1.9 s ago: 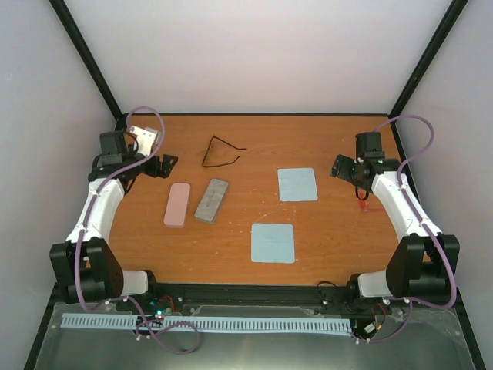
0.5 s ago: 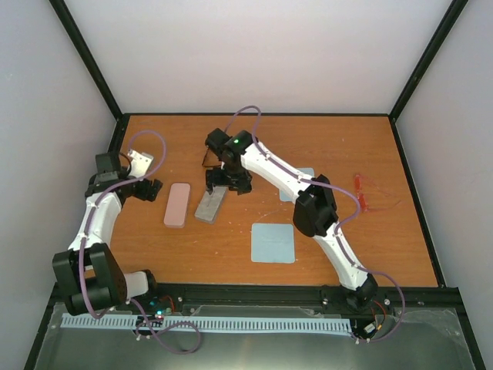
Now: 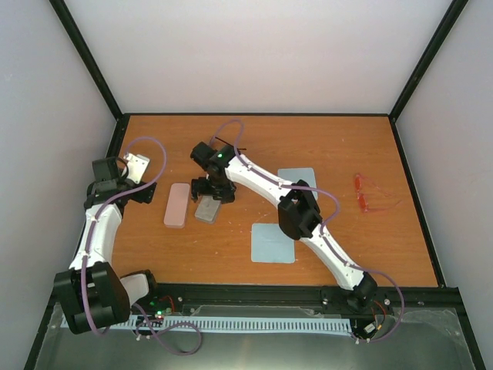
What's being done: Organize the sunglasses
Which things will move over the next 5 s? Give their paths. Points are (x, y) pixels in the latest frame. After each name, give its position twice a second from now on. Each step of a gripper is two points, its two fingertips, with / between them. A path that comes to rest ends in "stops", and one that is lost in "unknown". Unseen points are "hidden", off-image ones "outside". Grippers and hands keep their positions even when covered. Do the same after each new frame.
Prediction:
grey glasses case with green lining: (212, 200) (212, 200) (220, 198) (240, 193) (240, 193) (243, 191) (233, 184) (226, 180) (227, 175) (232, 174) (245, 195)
robot's left gripper: (130, 174)/(154, 184) (131, 177)/(156, 187) (132, 179)/(157, 188) (133, 178)/(158, 187) (134, 180)/(158, 189) (144, 180)/(167, 190) (199, 174)/(211, 187) (207, 165)/(216, 175) (210, 168)/(218, 178) (205, 172)/(217, 181) (188, 165)/(205, 176)
robot's right gripper: (195, 201)/(221, 203) (200, 204)/(224, 204) (212, 203)/(236, 202) (229, 194)/(254, 192) (229, 197)/(250, 197) (232, 196)/(250, 195) (229, 181)/(243, 181) (220, 185)/(231, 185) (224, 186)/(236, 187) (230, 174)/(239, 175) (242, 198)/(255, 202)

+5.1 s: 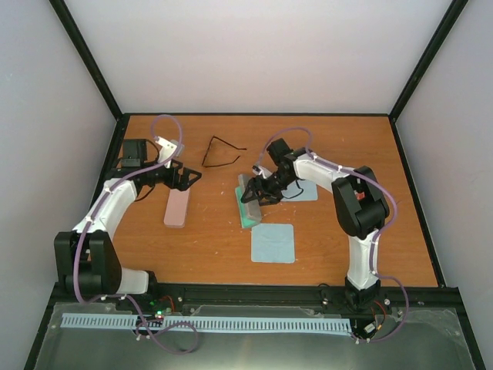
grey glasses case with green lining: (248, 201) (252, 189) (254, 186) (253, 186) stops
robot's left gripper: (183, 166)/(201, 175) (182, 167)/(200, 177) (184, 170)/(201, 178) (188, 169)/(204, 178) (233, 180)/(238, 185) (242, 186)/(247, 191) (242, 184)/(247, 189) (240, 185)/(246, 191) (239, 174)/(250, 183) (194, 159)/(209, 164) (190, 166)/(205, 170)
robot's right gripper: (243, 201)/(255, 204) (249, 188)/(260, 192) (251, 186)/(262, 191) (250, 183)/(260, 189) (251, 186)/(259, 193) (250, 184)/(258, 192) (251, 185)/(259, 193) (259, 181)/(273, 188) (265, 186)/(283, 181) (265, 193)/(281, 186) (262, 193)/(273, 188)

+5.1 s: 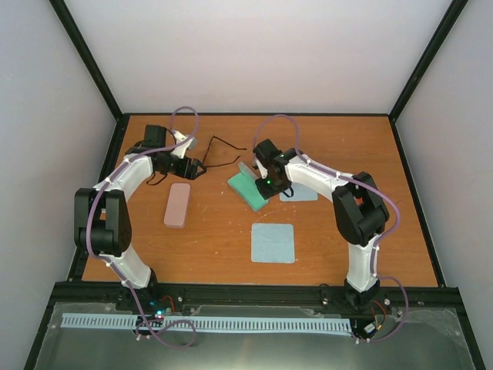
grey glasses case with green lining: (250, 188) (250, 182) (250, 177) (246, 179) (241, 186) (240, 190) stops
robot's left gripper: (190, 166)/(205, 170) (190, 165)/(205, 170) (188, 161)/(202, 165) (183, 157)/(197, 160) (182, 157)/(196, 159) (182, 157)/(196, 159) (182, 157)/(196, 160) (182, 154)/(196, 158) (216, 161)/(229, 172) (223, 169)/(235, 180) (221, 171)/(234, 182)
robot's right gripper: (262, 194)/(272, 190) (266, 191)/(270, 189) (271, 171)/(274, 168) (266, 174)/(267, 170) (260, 180)/(260, 176) (257, 184)/(257, 180) (256, 185)/(257, 176) (256, 162)/(263, 150) (280, 171)/(289, 168) (287, 221)/(299, 219) (289, 232)/(300, 229)

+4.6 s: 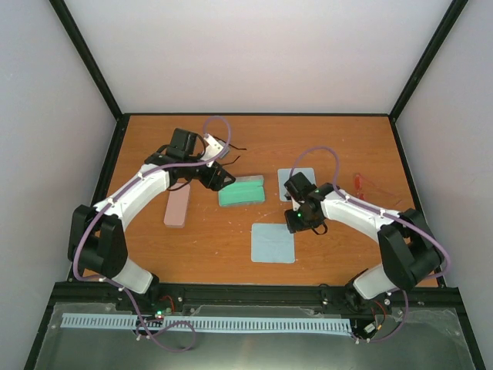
robot's left gripper: (222, 169)/(235, 180) (221, 171)/(234, 182) (222, 172)/(234, 183) (221, 175)/(234, 186) (243, 198)/(249, 206) (249, 203)/(255, 211) (257, 211)/(263, 220) (259, 215)/(264, 223) (260, 216)/(264, 223) (262, 217)/(264, 221) (262, 221)/(262, 221)
robot's right gripper: (289, 227)/(301, 225) (288, 231)/(299, 228) (287, 227)/(293, 225) (289, 227)/(289, 227) (295, 226)/(295, 226) (297, 223)/(297, 223) stops

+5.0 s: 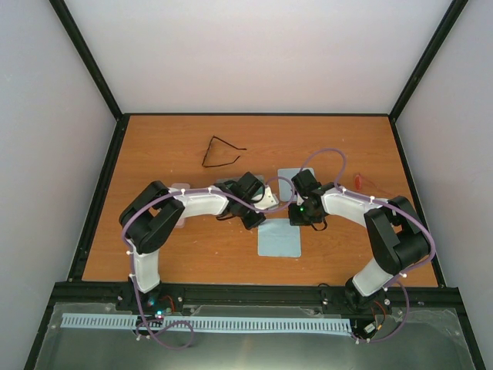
light blue cleaning cloth: (279, 237) (282, 231) (282, 230) (282, 230) (282, 228) (281, 226) (281, 226) (280, 229) (280, 232) stops
robot's left gripper: (262, 221)/(262, 221) (260, 217)/(260, 217) (259, 212)/(262, 217) (260, 216)/(262, 220) (261, 217)/(261, 217) (267, 206)/(267, 206) (263, 212)/(263, 212) (264, 219)/(264, 219) (262, 225)/(262, 225) (262, 229)/(263, 230) (259, 228)/(261, 233)
robot's right gripper: (295, 221)/(296, 221) (294, 212)/(294, 212) (294, 209)/(294, 209) (294, 211)/(294, 211) (294, 210)/(294, 210) (297, 211)/(298, 211) (298, 211)/(298, 211) (298, 216)/(298, 216) (298, 224)/(298, 224) (293, 231)/(302, 230) (295, 220)/(307, 221)

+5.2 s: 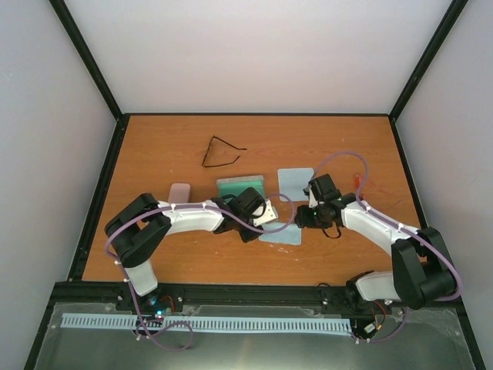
light blue cleaning cloth: (280, 234) (280, 234) (280, 234) (280, 234) (280, 234) (280, 234) (280, 234) (280, 234) (279, 234) (273, 228) (260, 214)
robot's left gripper: (257, 225)/(262, 234) (247, 203)/(256, 216) (244, 203)/(254, 215) (246, 204)/(255, 216) (253, 209)/(262, 222) (257, 215)/(265, 227) (261, 218)/(267, 227) (263, 221)/(265, 225) (264, 228)/(264, 228) (256, 221)/(256, 221) (242, 210)/(242, 210)
robot's right gripper: (296, 220)/(309, 221) (296, 225)/(308, 224) (294, 227)/(305, 227) (296, 227)/(300, 227) (296, 228)/(297, 228) (296, 228)/(297, 227) (296, 228)/(297, 227) (296, 228)/(297, 227) (296, 227)/(297, 227) (291, 224)/(291, 224) (273, 203)/(273, 203)

